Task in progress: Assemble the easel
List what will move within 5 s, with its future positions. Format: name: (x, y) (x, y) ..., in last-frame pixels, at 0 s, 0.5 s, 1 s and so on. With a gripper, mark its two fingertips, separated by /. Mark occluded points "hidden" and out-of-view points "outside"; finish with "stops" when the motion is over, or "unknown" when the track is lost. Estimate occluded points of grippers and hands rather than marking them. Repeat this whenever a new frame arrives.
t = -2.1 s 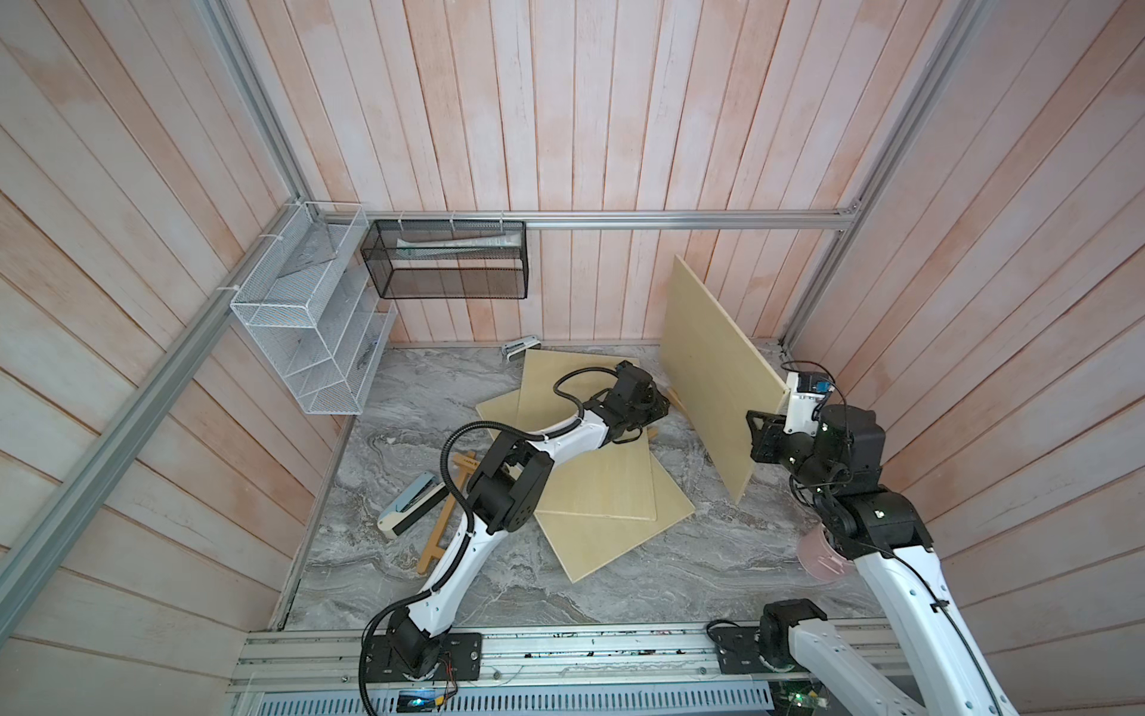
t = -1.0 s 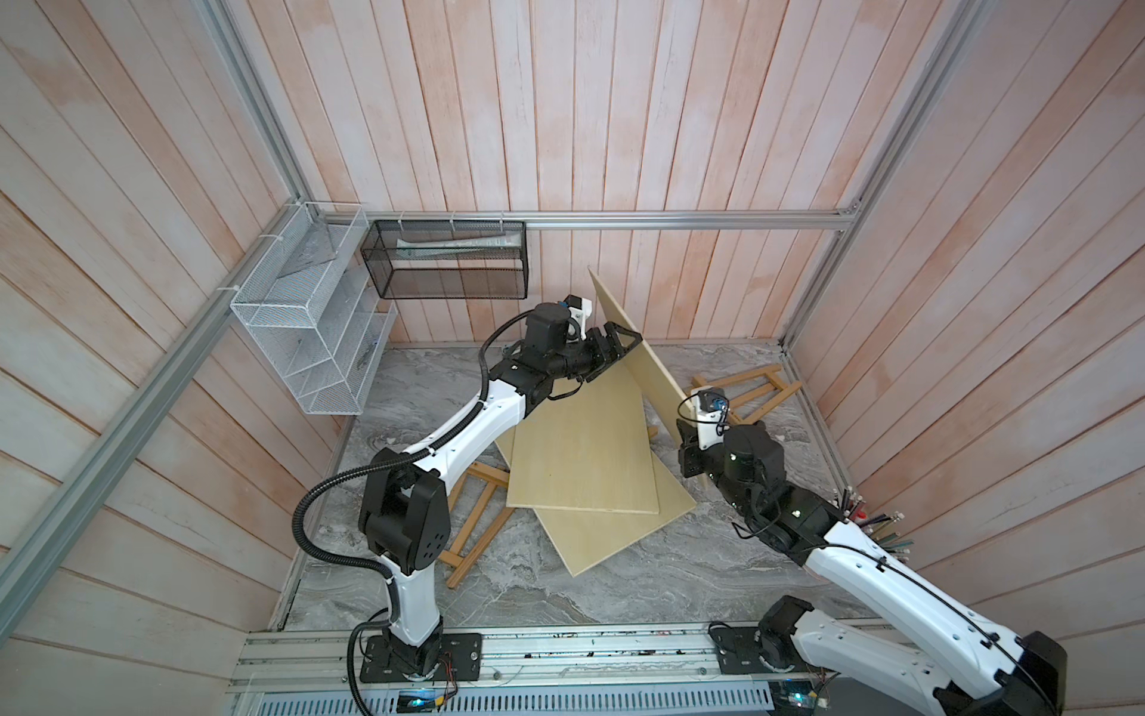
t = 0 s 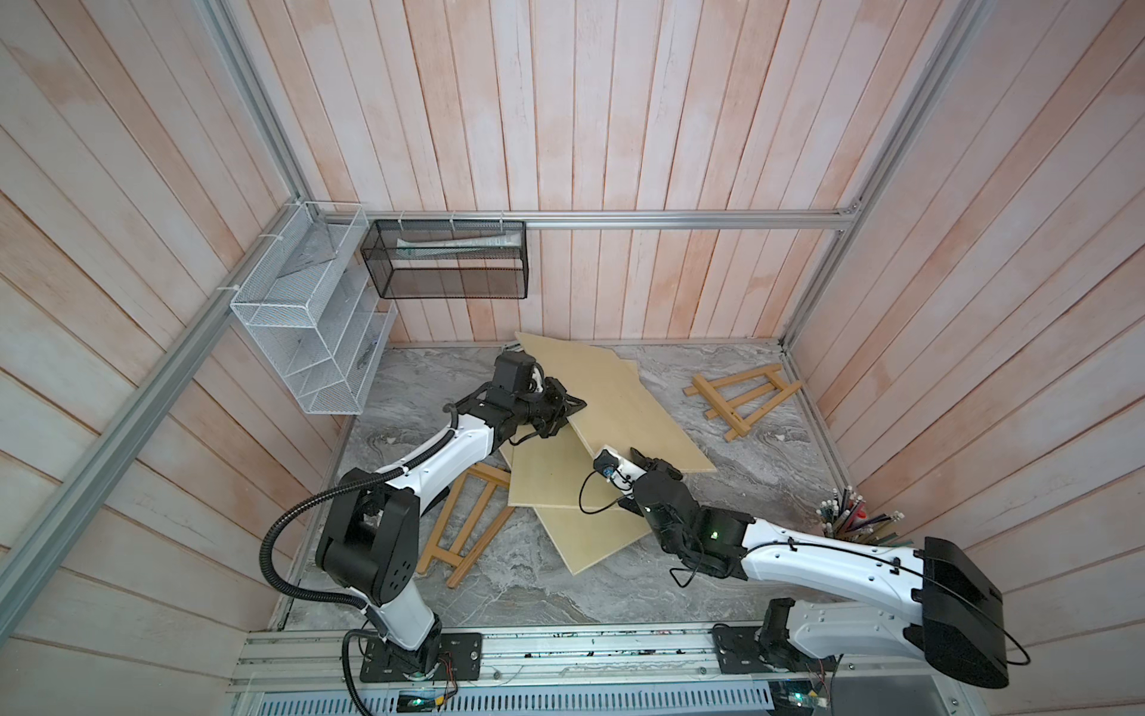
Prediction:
light plywood board: (614, 405) (596, 390) stops
small wooden easel: (742, 397) (742, 397) (742, 397) (742, 397) (739, 398) (729, 395) (722, 367) (769, 326) (709, 347) stops
robot's left gripper: (583, 407)/(584, 404) (573, 395)/(574, 393) stops
robot's right gripper: (626, 457)/(632, 450) (661, 447)/(685, 436) (756, 390)/(772, 405) (745, 402)/(760, 425) (740, 412)/(747, 421) (736, 412)/(742, 417) (730, 391)/(736, 396) (778, 344)/(786, 348) (728, 377)/(735, 379) (710, 387)/(730, 398) (704, 388)/(728, 400)

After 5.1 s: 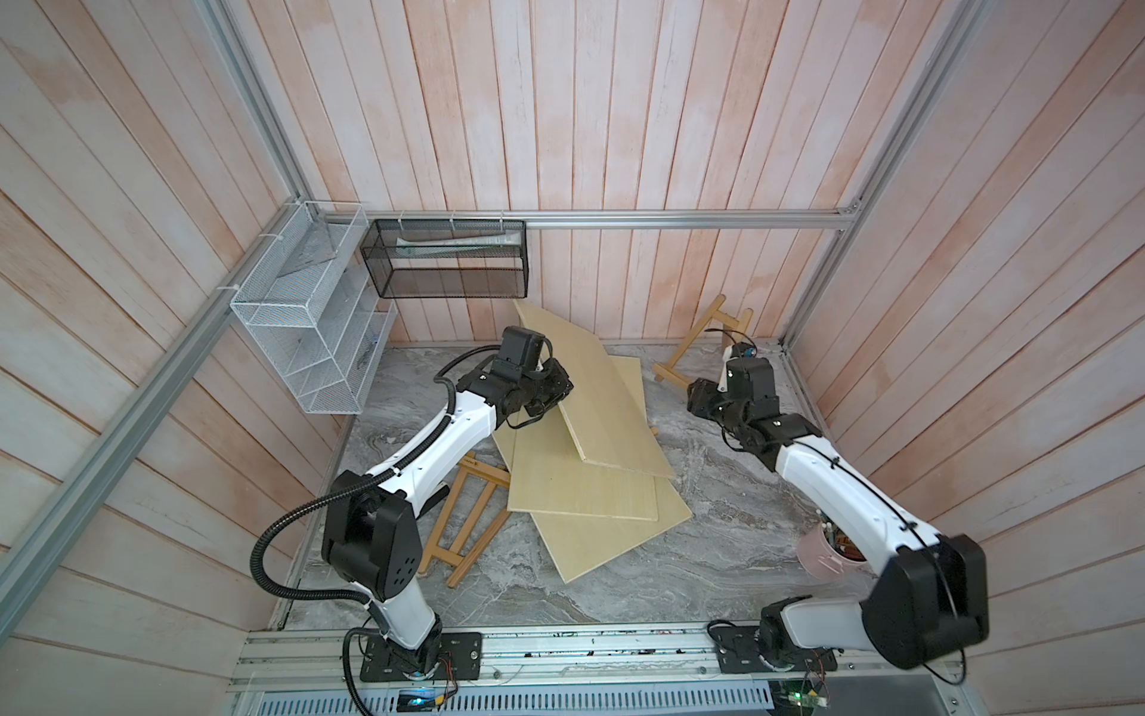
light plywood board: (594, 383) (594, 381) (596, 381) (603, 383) (608, 356) (637, 354) (666, 331) (671, 329) (682, 326) (709, 329) (716, 331)
robot's left gripper: (569, 387)/(571, 385) (574, 379)/(577, 376) (577, 374)/(579, 372) (578, 362)/(587, 352) (561, 325)/(577, 306) (559, 326)/(577, 307) (552, 337)/(571, 315) (552, 346)/(572, 324) (565, 358)/(587, 338) (567, 367)/(591, 348) (591, 371)/(618, 356)
robot's right gripper: (689, 388)/(713, 395) (610, 460)/(628, 437) (617, 446)/(628, 435) (627, 421)/(630, 418) (655, 380)/(658, 376) (668, 361)/(672, 356) (703, 338)/(706, 335) (715, 335)/(719, 332) (729, 325)/(732, 322) (766, 340)/(769, 338) (773, 353)/(777, 351)

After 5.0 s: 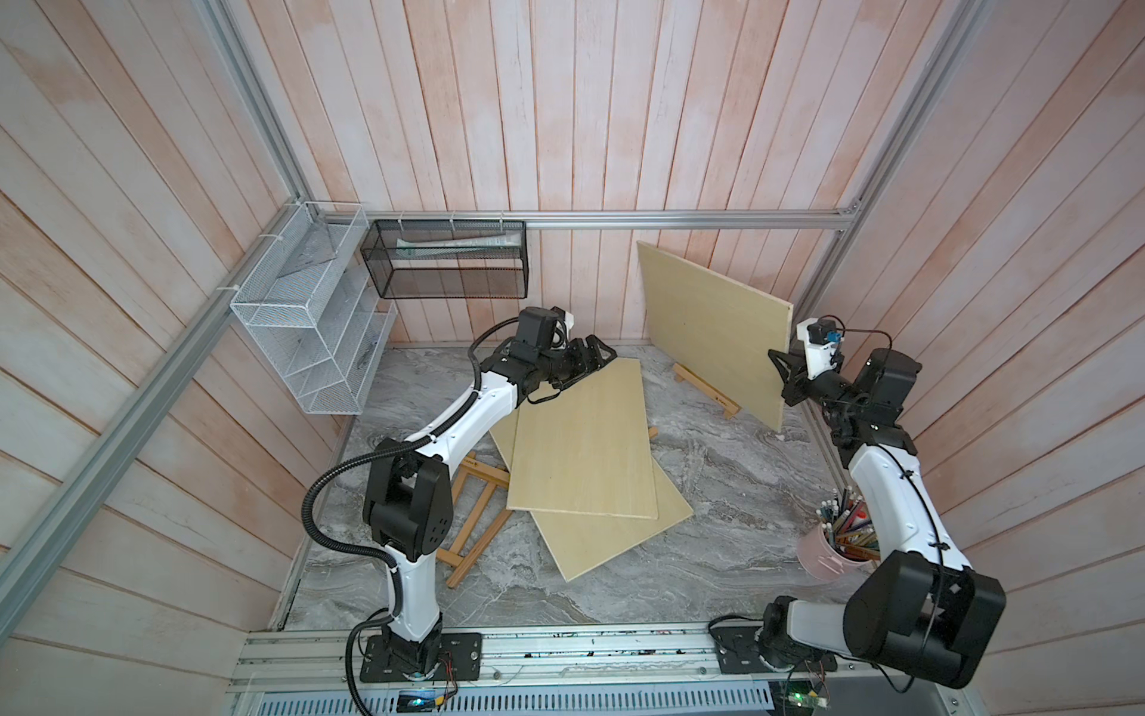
light plywood board: (716, 331) (725, 333) (746, 331) (751, 331) (756, 329) stops
robot's left gripper: (588, 370)/(615, 354) (611, 383)/(639, 368) (619, 386)/(648, 372) (620, 387)/(648, 373) (619, 388)/(648, 373) (621, 391)/(652, 376) (621, 380)/(653, 365) (539, 399)/(572, 380) (474, 449)/(509, 425) (469, 494)/(499, 465) (495, 482)/(520, 457)
robot's right gripper: (773, 352)/(776, 350) (785, 363)/(788, 362) (802, 371)/(805, 370) (805, 377)/(809, 376) (812, 373)/(815, 372) (823, 390)/(845, 391) (846, 365)/(879, 370) (709, 327)/(744, 320) (589, 455)/(614, 437) (591, 448)/(616, 431) (604, 440)/(632, 424)

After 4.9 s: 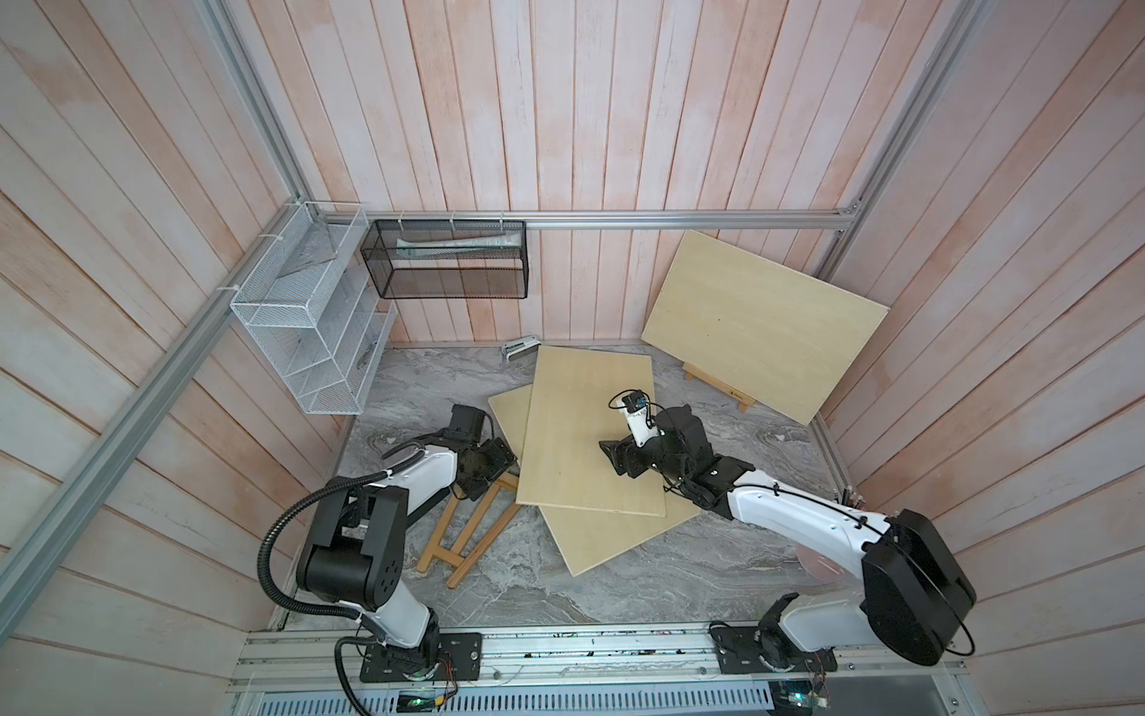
light plywood board: (592, 430) (628, 413) stops
light plywood board: (592, 460) (624, 442) (626, 439) stops
small wooden easel: (470, 519) (501, 483) (504, 474) (506, 471) (503, 466) (496, 442) (513, 408) (521, 412) stops
robot's left gripper: (490, 485)/(515, 461) (525, 457)/(550, 435) (495, 442)/(525, 422) (461, 509)/(487, 487) (463, 503)/(472, 495) (448, 463)/(454, 459) (459, 435)/(466, 430) (466, 439)/(473, 435) (469, 433)/(475, 429) (470, 433)/(476, 429) (479, 425)/(484, 422)
robot's right gripper: (601, 443)/(628, 426) (612, 434)/(641, 419) (608, 439)/(635, 423) (601, 449)/(622, 434) (601, 451)/(620, 438) (601, 450)/(620, 435) (592, 446)/(608, 429) (584, 382)/(604, 367) (585, 380)/(602, 366) (577, 393)/(593, 381) (594, 401)/(609, 392)

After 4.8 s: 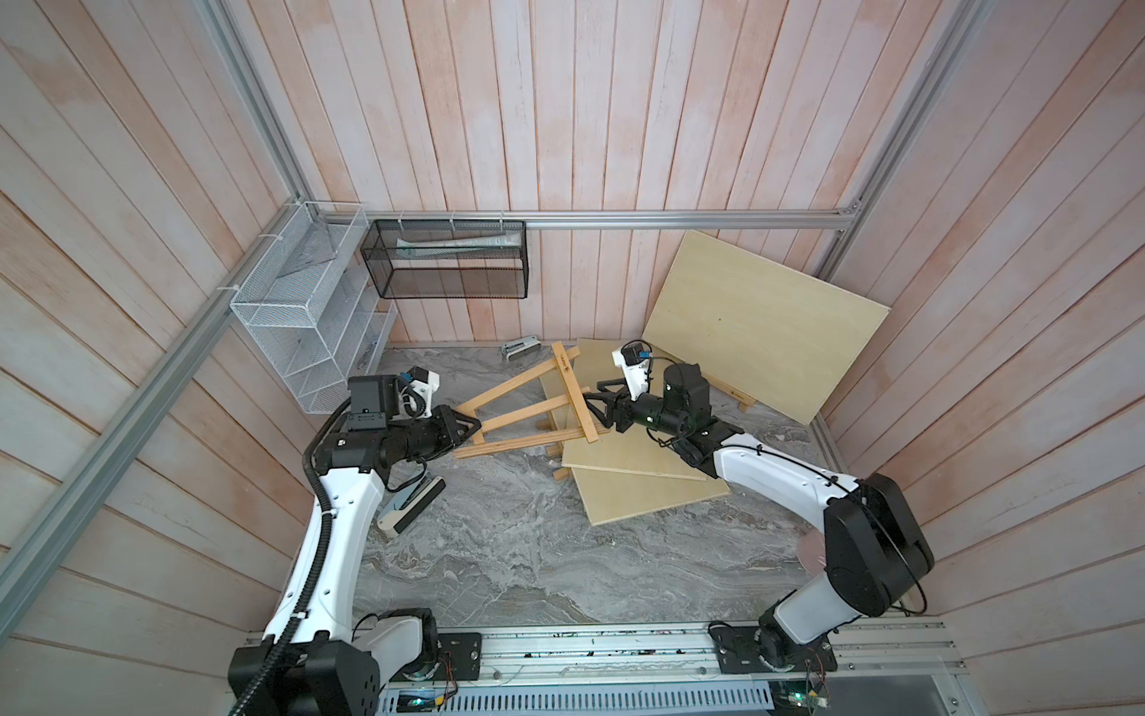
small wooden easel: (530, 406) (517, 415) (488, 478) (488, 487) (487, 487) (485, 487) (481, 486) (474, 485) (477, 487) (485, 489) (492, 431)
robot's left gripper: (473, 428)/(479, 425) (479, 417)/(482, 415) (491, 408)/(491, 408) (496, 454)/(497, 454) (516, 494)/(517, 494) (513, 484)/(530, 483) (509, 488)/(531, 490) (506, 485)/(526, 488) (497, 477)/(518, 480) (506, 491)/(513, 491) (496, 395)/(502, 392)
robot's right gripper: (582, 396)/(597, 385) (596, 399)/(610, 389) (551, 416)/(564, 400) (553, 433)/(567, 416) (582, 438)/(597, 421) (590, 441)/(606, 425) stops

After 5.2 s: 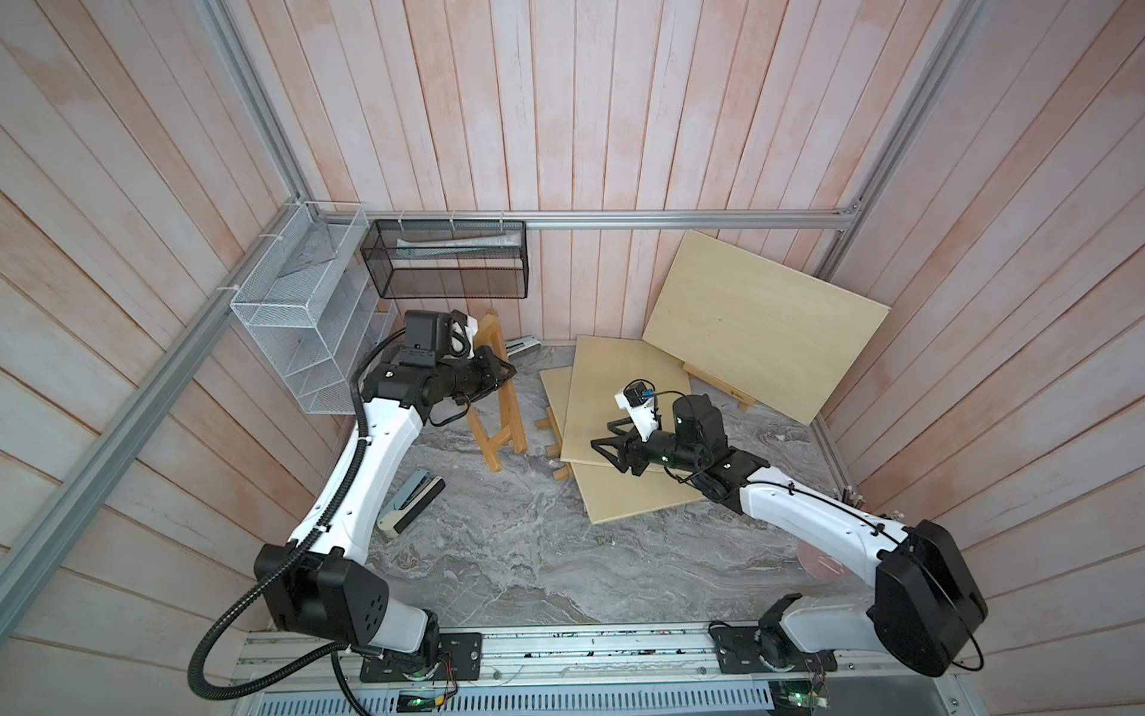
small wooden easel: (494, 392) (503, 405) (526, 412) (530, 413) (531, 410) (521, 396) (510, 394) (506, 427) (502, 460) (500, 480) (503, 480)
robot's left gripper: (508, 375)/(514, 371) (525, 394)/(533, 395) (548, 409)/(556, 411) (559, 414)/(566, 417) (559, 410)/(566, 414) (544, 395)/(552, 399) (526, 408)/(532, 414) (532, 446)/(535, 454) (508, 494)/(510, 502) (496, 506)/(499, 513) (511, 499)/(513, 505)
robot's right gripper: (592, 443)/(607, 427) (588, 422)/(604, 407) (588, 384)/(591, 375) (568, 364)/(569, 358) (559, 363)/(565, 361) (566, 394)/(577, 393) (638, 366)/(649, 367) (652, 384)/(667, 385) (655, 400)/(671, 400) (657, 411)/(673, 412) (660, 413)/(678, 413)

